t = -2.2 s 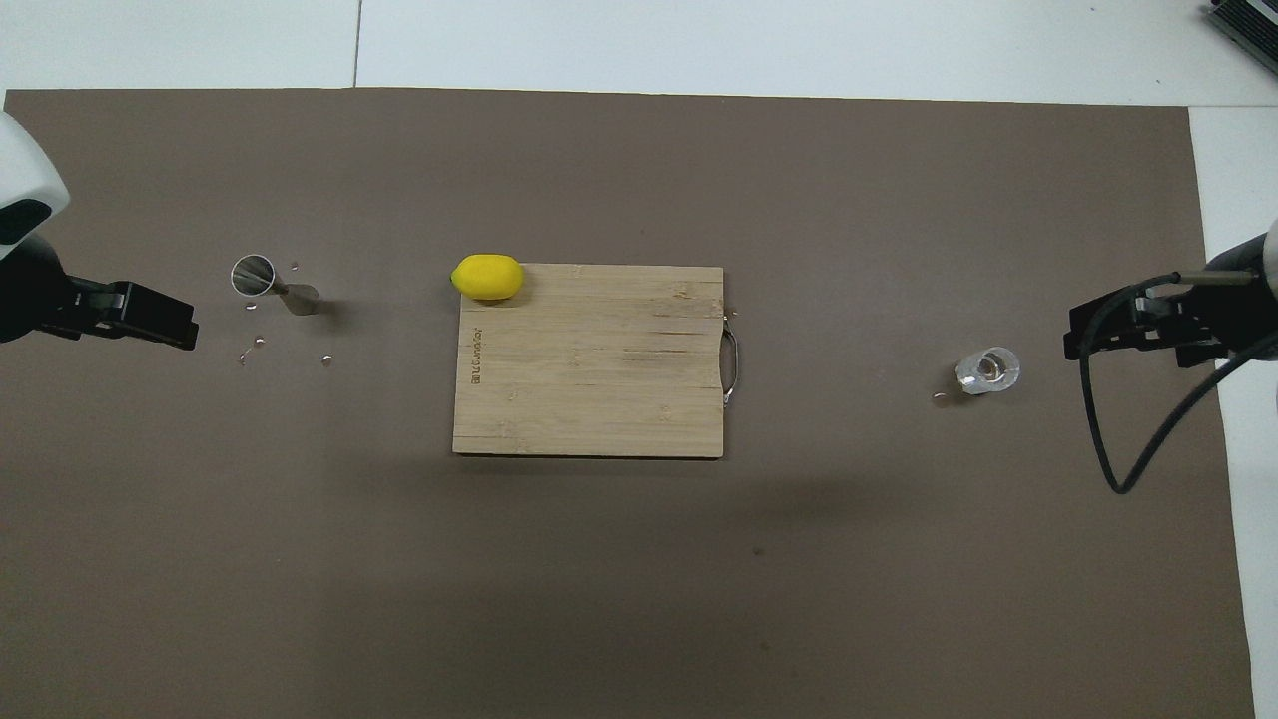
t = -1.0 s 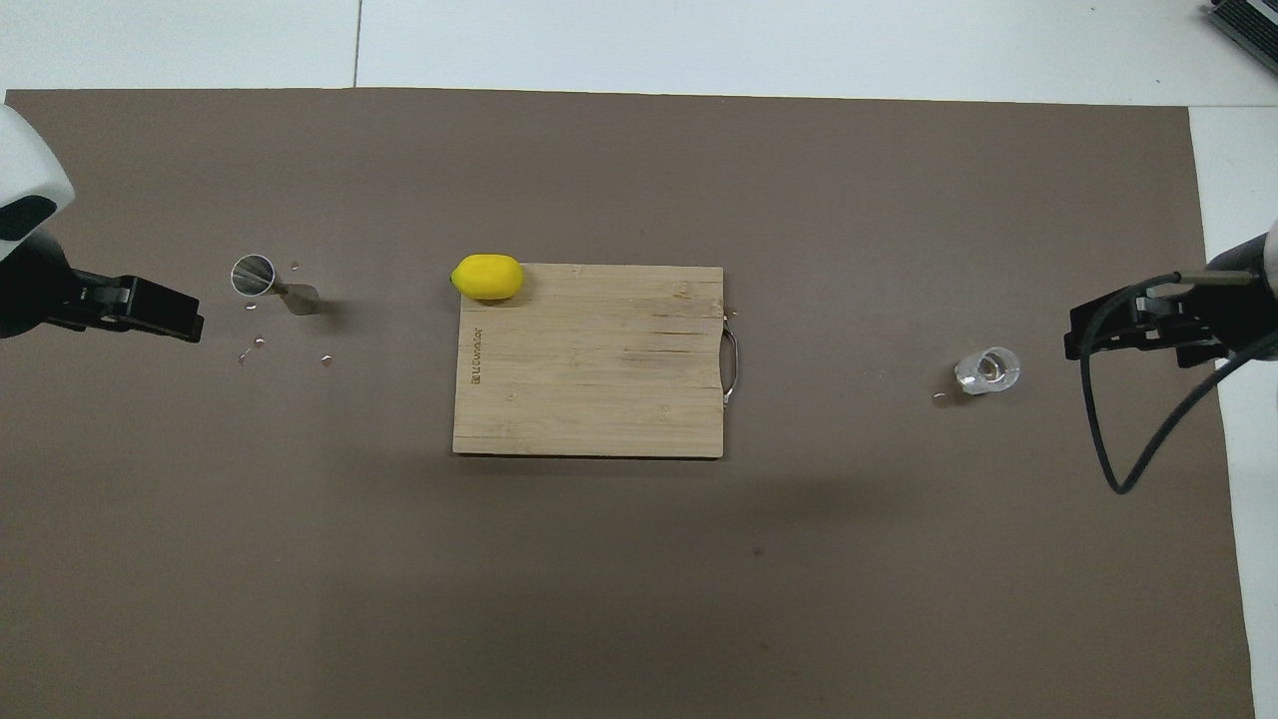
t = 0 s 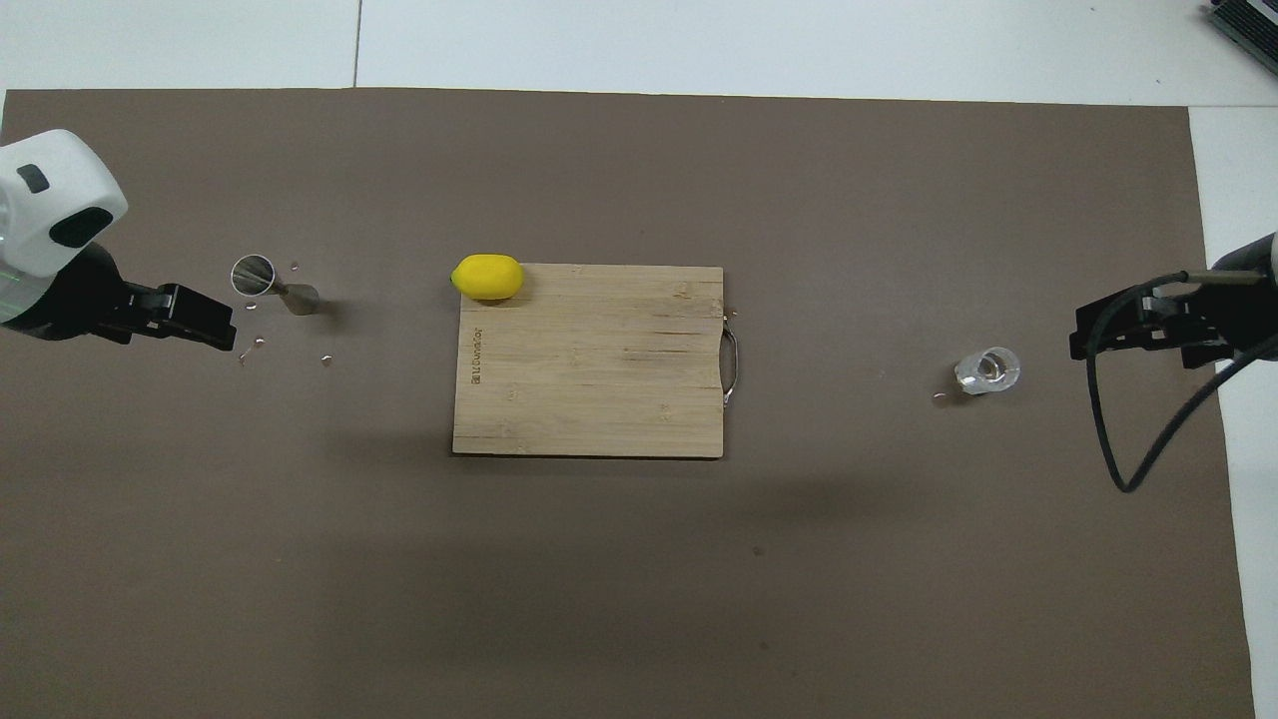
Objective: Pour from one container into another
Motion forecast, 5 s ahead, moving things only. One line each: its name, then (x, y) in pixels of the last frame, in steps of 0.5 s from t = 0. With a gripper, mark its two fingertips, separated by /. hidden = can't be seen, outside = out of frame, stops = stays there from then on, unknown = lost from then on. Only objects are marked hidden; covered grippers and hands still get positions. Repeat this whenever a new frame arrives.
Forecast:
metal jigger: (274, 286) (274, 286) (274, 286) (274, 286) (274, 286) (274, 286) (274, 286) (274, 286) (274, 286) (274, 282) (292, 261)
robot's left gripper: (223, 336)/(134, 337) (206, 316)/(134, 345) (189, 307)/(145, 371) (167, 305)/(154, 383) (180, 274)/(201, 347) (198, 262)/(230, 323) (220, 243)/(256, 301) (222, 242)/(259, 299) (234, 240)/(269, 293) (246, 248)/(267, 279) (258, 228)/(276, 262)

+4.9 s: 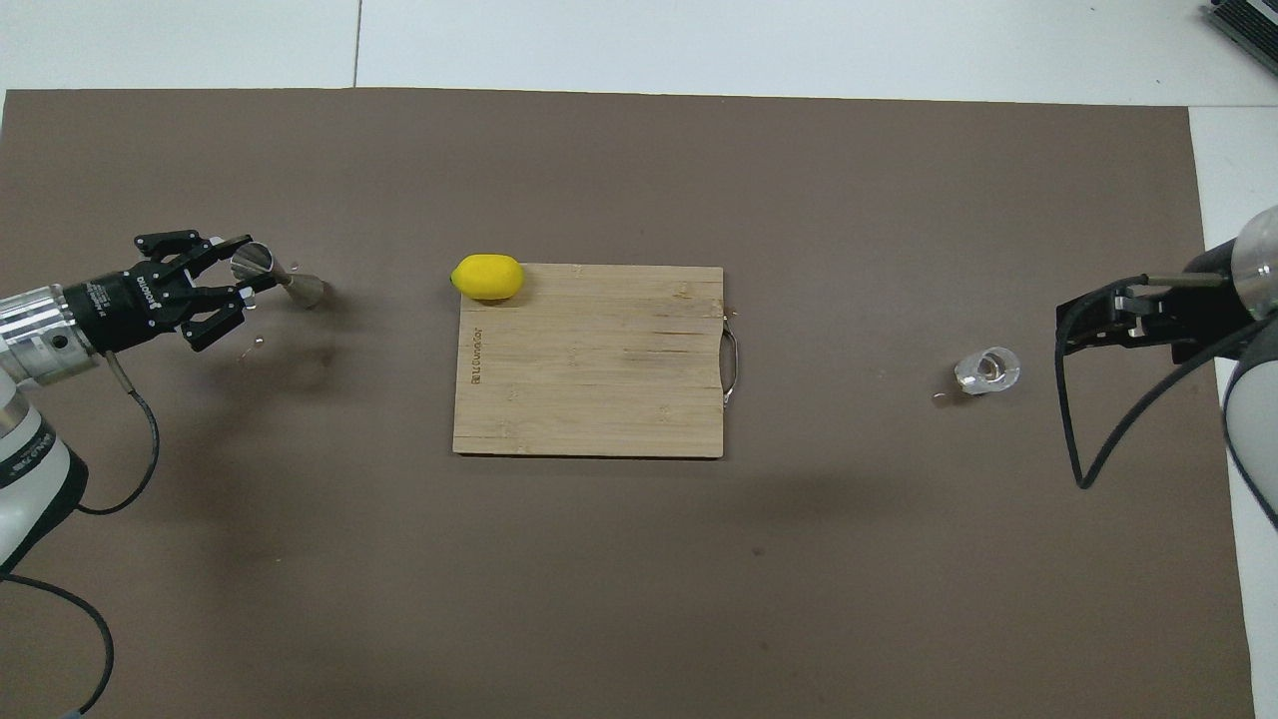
metal jigger: (276, 276) (340, 224) (496, 212) (635, 252) (676, 282) (686, 286) (683, 293) stops
robot's left gripper: (250, 241)/(269, 273) (312, 184)/(328, 222) (485, 156)/(504, 197) (637, 219)/(661, 255) (672, 240)/(695, 274) (686, 251)/(708, 285) (674, 246)/(703, 293) (667, 233)/(703, 299) (619, 204)/(638, 290) (495, 158)/(494, 250) (389, 152)/(358, 236)
robot's right gripper: (1174, 350)/(1065, 342) (1175, 350)/(1066, 342) (1175, 350)/(1066, 342) (1181, 350)/(1071, 341) (1189, 353)/(1082, 319) (1135, 343)/(1065, 271) (1096, 362)/(1060, 282) (1080, 383)/(1069, 306) (1060, 402)/(1058, 329) (1023, 401)/(1020, 332) (1004, 410)/(1002, 343)

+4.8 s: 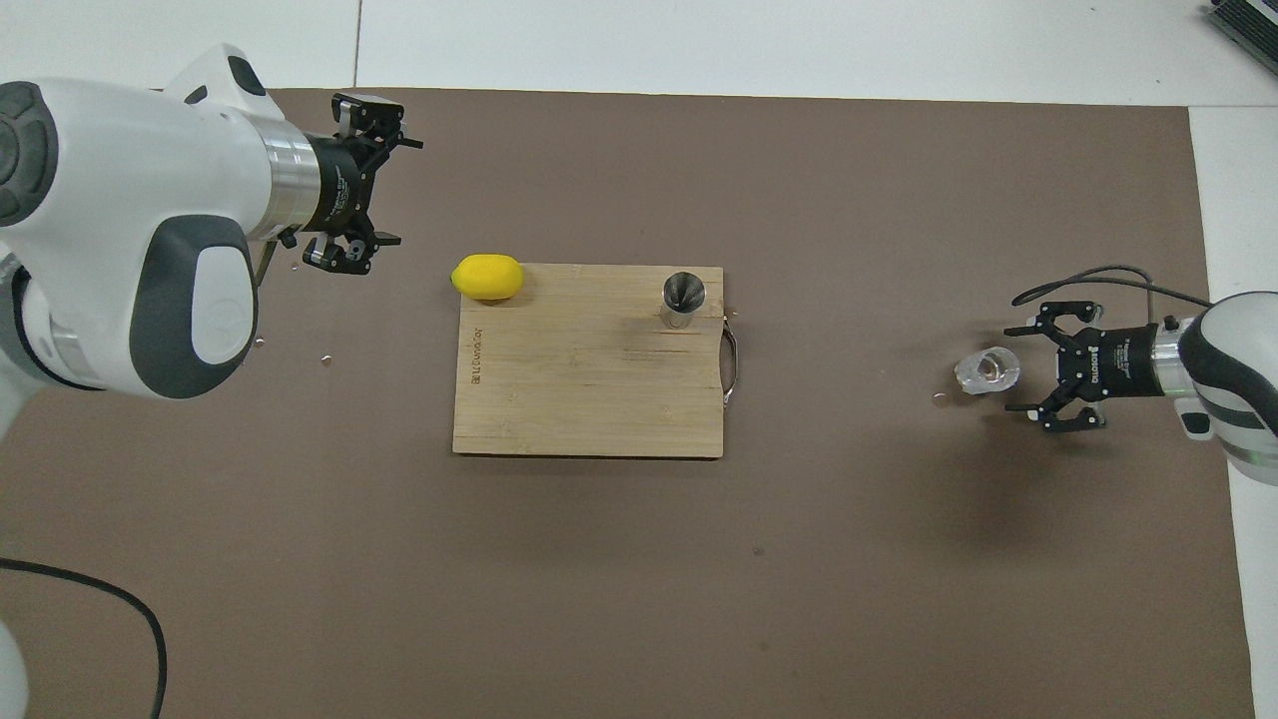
small clear glass: (986, 372) (986, 372) (986, 372) (990, 368) (991, 362) (971, 316) (921, 279) (865, 253) (786, 243) (731, 253) (721, 266)
robot's left gripper: (413, 141)/(395, 230) (346, 196)/(279, 254) (257, 291)/(159, 294) (189, 339)/(81, 336) (168, 338)/(57, 337) (159, 337)/(47, 335) (182, 336)/(75, 332) stops
robot's right gripper: (1009, 403)/(1008, 335) (997, 411)/(995, 344) (986, 408)/(985, 341) (980, 400)/(979, 350) (984, 380)/(985, 344) (958, 338)/(960, 299) (905, 301)/(909, 260) (840, 278)/(846, 237) (778, 271)/(784, 230) (735, 286)/(736, 244) (739, 296)/(737, 255)

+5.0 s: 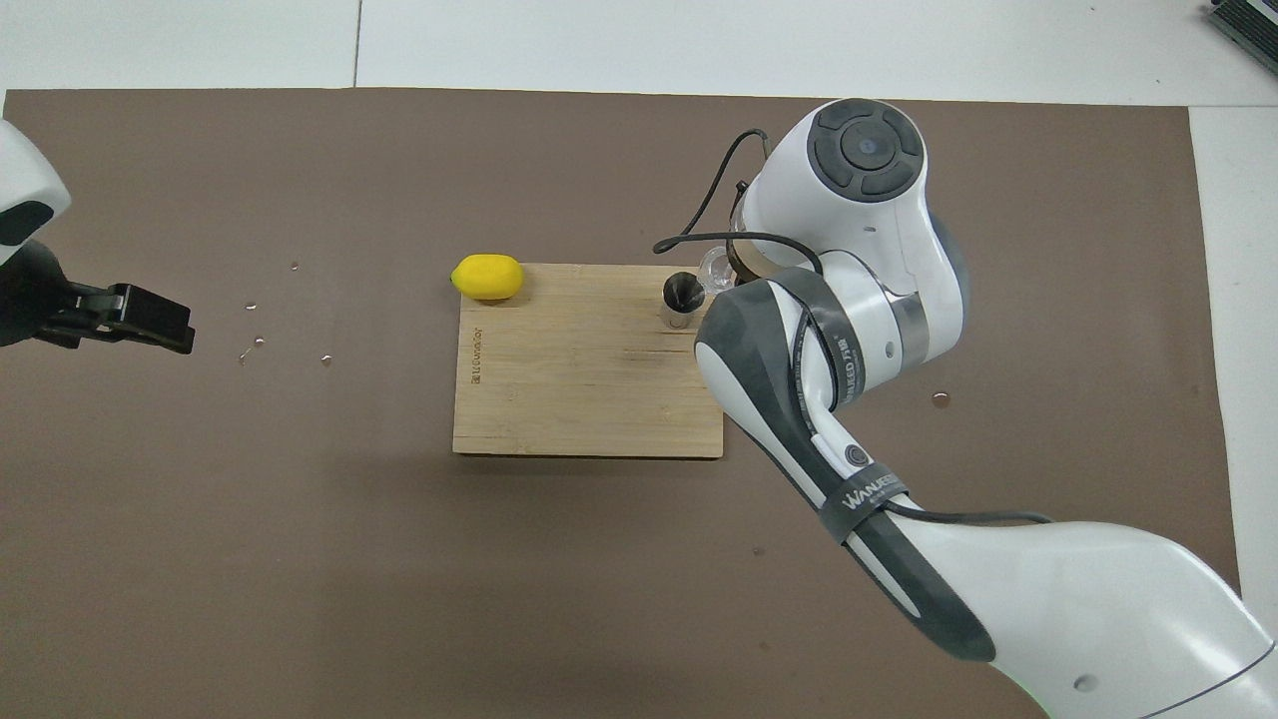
small clear glass: (721, 266) (716, 274) (713, 278) (711, 280) (701, 282) (701, 282) (705, 280) (717, 258) (756, 252) (838, 283) (914, 325)
robot's right gripper: (739, 296)/(737, 255) (737, 297)/(732, 256) (734, 293)/(726, 251) (735, 289)/(727, 248) (735, 292)/(725, 250) (733, 291)/(723, 250) (729, 290)/(722, 247) (737, 285)/(732, 243) (755, 279)/(751, 237) (832, 295)/(826, 255) (930, 356)/(922, 319)

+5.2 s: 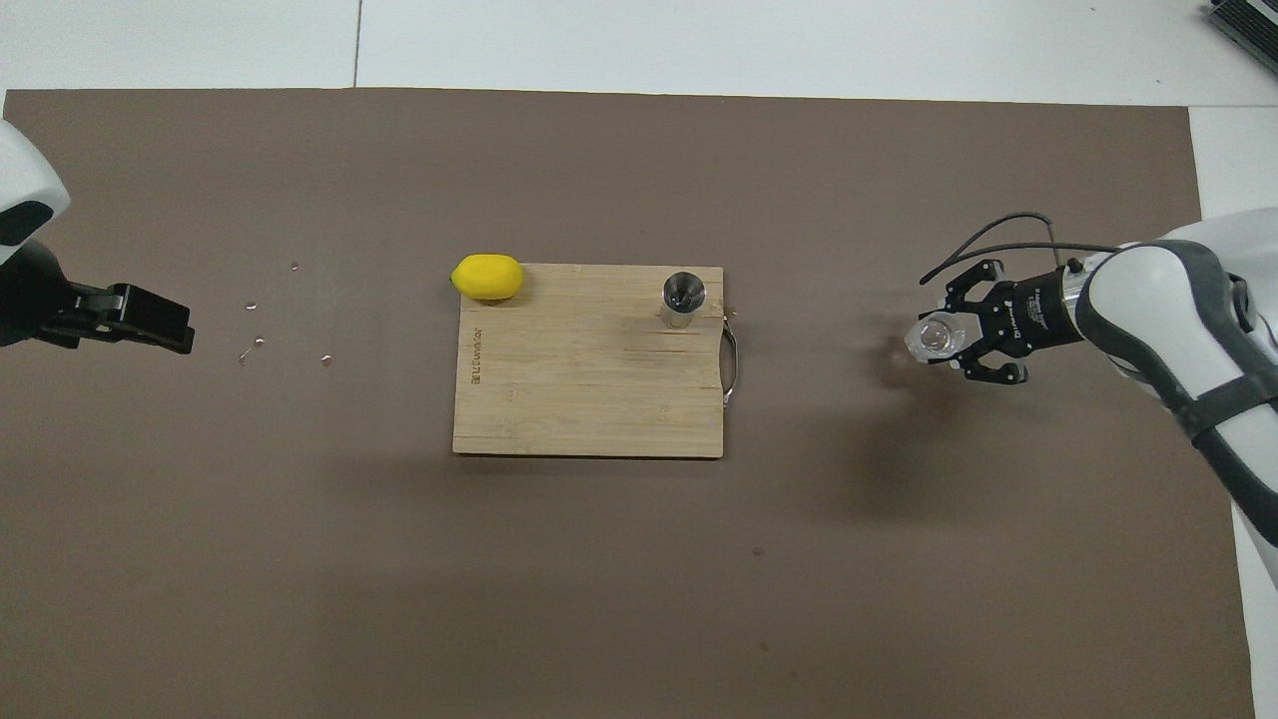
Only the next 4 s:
small clear glass: (934, 337) (957, 355) (979, 372) (1000, 389) stops
robot's right gripper: (958, 366)/(950, 329) (1002, 397)/(995, 361) (1010, 413)/(998, 350) (1058, 404)/(1050, 332) (1095, 407)/(1059, 341) (1042, 383)/(966, 352) (1111, 331)/(1012, 305) (1170, 344)/(1058, 326) (1147, 350)/(1039, 338)

